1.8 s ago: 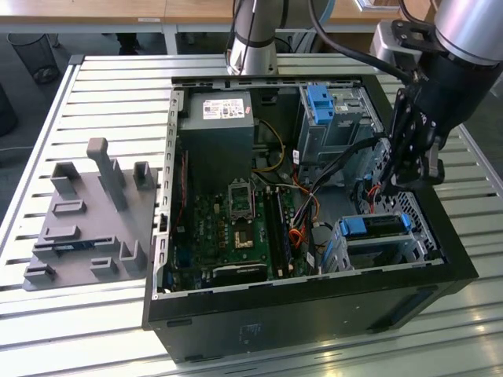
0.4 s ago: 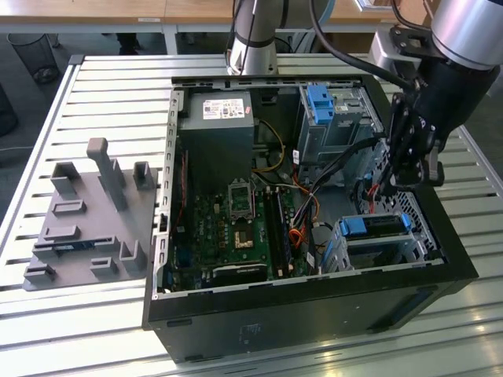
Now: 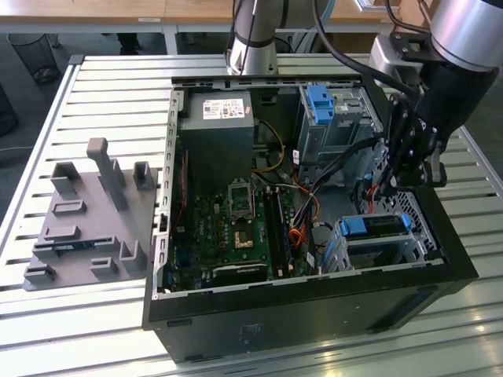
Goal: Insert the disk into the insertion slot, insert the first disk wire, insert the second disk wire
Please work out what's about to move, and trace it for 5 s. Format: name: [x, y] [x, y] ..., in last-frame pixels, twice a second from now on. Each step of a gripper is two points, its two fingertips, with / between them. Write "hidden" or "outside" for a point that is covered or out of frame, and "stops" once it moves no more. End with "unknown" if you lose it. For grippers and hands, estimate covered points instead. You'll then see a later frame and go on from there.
power connector with red and orange wires: [375, 194] [375, 195] [376, 197] [377, 199] [377, 201] [378, 202] [378, 203] stops
black robot gripper: [383, 196]/[381, 190] [382, 198]/[381, 192] [383, 200]/[382, 194] [384, 204]/[383, 198] [385, 207]/[383, 201] [386, 210]/[384, 204] [387, 213]/[385, 206] [388, 216]/[386, 210] stops

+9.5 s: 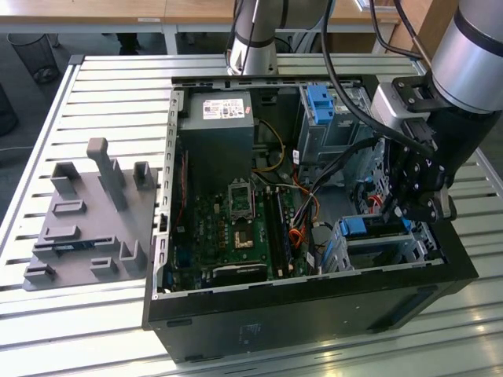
black robot gripper: [386, 223]/[384, 217] [387, 223]/[384, 212] [389, 221]/[385, 208] [390, 218]/[387, 204] [391, 215]/[388, 201] [392, 214]/[389, 200] [393, 214]/[389, 200] [392, 214]/[388, 200] [389, 214]/[386, 200] [385, 214]/[382, 200] [382, 213]/[379, 199]

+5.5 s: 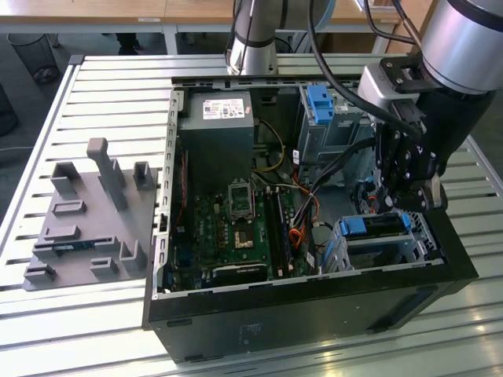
black robot gripper: [379, 213]/[376, 199] [378, 206]/[375, 192] [377, 200]/[374, 187] [374, 196]/[371, 182] [370, 193]/[367, 179] [367, 190]/[364, 177] [366, 188]/[362, 175] stops

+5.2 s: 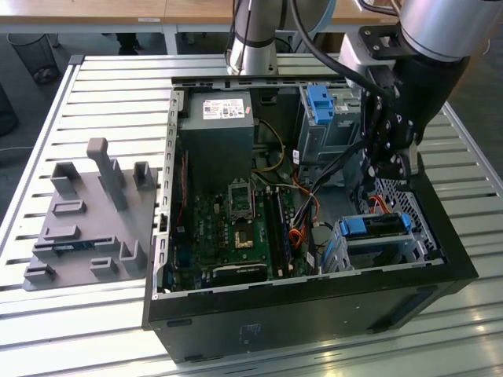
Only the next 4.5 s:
black robot gripper: [363, 185]/[360, 172] [364, 187]/[360, 173] [365, 188]/[361, 175] [366, 189]/[361, 176] [366, 191]/[362, 178] [366, 192]/[362, 180] [367, 196]/[362, 183] [367, 200]/[363, 186] [368, 202]/[363, 188] [367, 201]/[364, 191]

